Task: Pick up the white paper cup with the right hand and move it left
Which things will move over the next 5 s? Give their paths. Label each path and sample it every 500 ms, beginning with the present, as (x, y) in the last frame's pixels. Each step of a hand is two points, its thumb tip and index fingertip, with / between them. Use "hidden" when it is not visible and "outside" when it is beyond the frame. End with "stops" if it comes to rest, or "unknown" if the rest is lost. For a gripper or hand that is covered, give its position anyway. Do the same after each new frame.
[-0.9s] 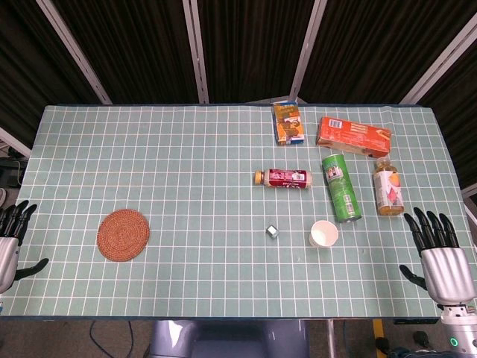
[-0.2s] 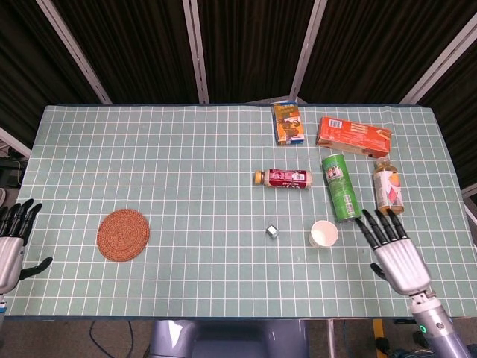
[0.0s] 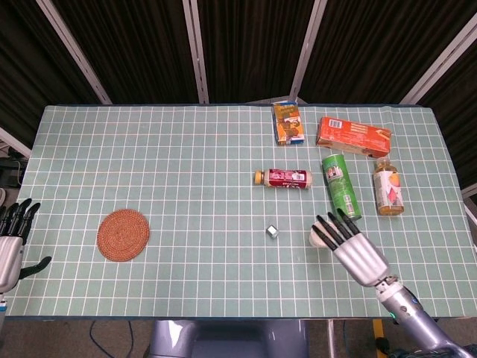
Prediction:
white paper cup: (323, 234) (323, 234) (324, 234) (333, 233) (323, 238) (297, 249) (295, 253) (296, 248) (301, 241) (303, 243) (301, 246)
right robot hand: (335, 254)/(312, 226) (295, 248)/(274, 236) (321, 245)/(300, 230) (326, 247)/(311, 238) (320, 250)/(301, 234) (301, 258)/(287, 237) (302, 264)/(285, 239) (311, 269)/(283, 236) (291, 262)/(269, 250) (291, 258)/(267, 247) (293, 258)/(275, 250)

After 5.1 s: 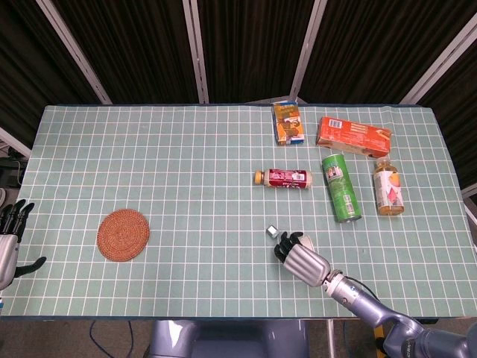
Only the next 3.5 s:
white paper cup: (300, 246) (282, 224) (268, 217) (265, 217) (267, 218) (270, 224) (277, 236) (277, 234)
right robot hand: (293, 258)/(277, 251) (279, 236)/(269, 215) (265, 227)/(259, 201) (261, 226)/(256, 201) (264, 227)/(258, 201) (267, 234)/(259, 203) (268, 243)/(261, 207) (294, 245)/(288, 195)

